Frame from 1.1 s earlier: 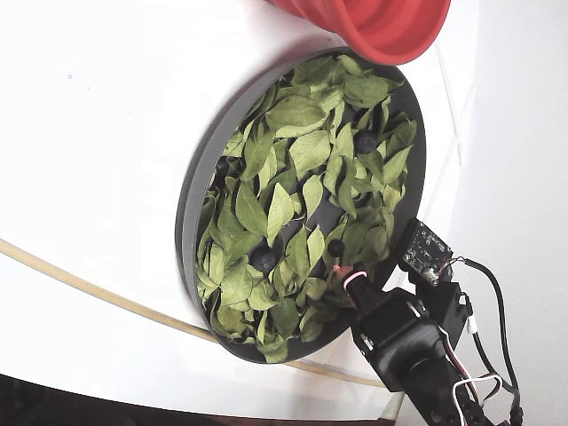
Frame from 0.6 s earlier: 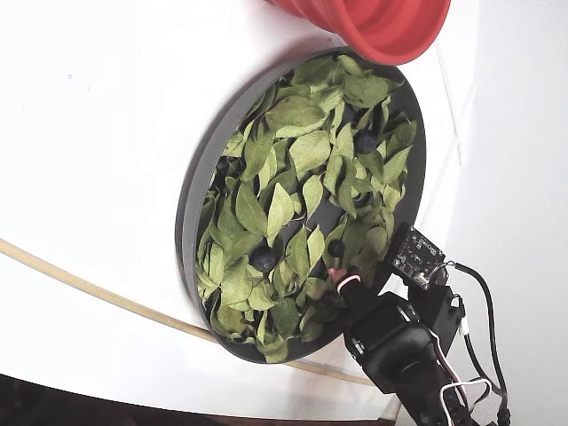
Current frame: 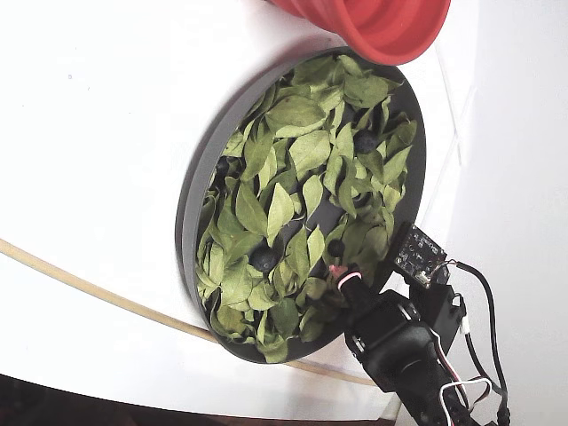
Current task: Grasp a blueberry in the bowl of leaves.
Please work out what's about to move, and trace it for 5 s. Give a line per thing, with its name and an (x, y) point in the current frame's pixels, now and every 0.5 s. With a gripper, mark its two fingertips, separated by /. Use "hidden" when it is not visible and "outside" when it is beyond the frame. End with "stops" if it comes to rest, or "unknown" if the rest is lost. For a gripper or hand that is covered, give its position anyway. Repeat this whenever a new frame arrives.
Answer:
black gripper with pink tips: (331, 267)/(343, 271) (320, 262)/(333, 264) (327, 252)/(339, 255) (328, 244)/(341, 247) (327, 237)/(340, 242) (323, 232)/(336, 238) (324, 230)/(337, 236) (326, 228)/(338, 234) (327, 229)/(338, 235) (327, 230)/(338, 237) (331, 232)/(339, 237)

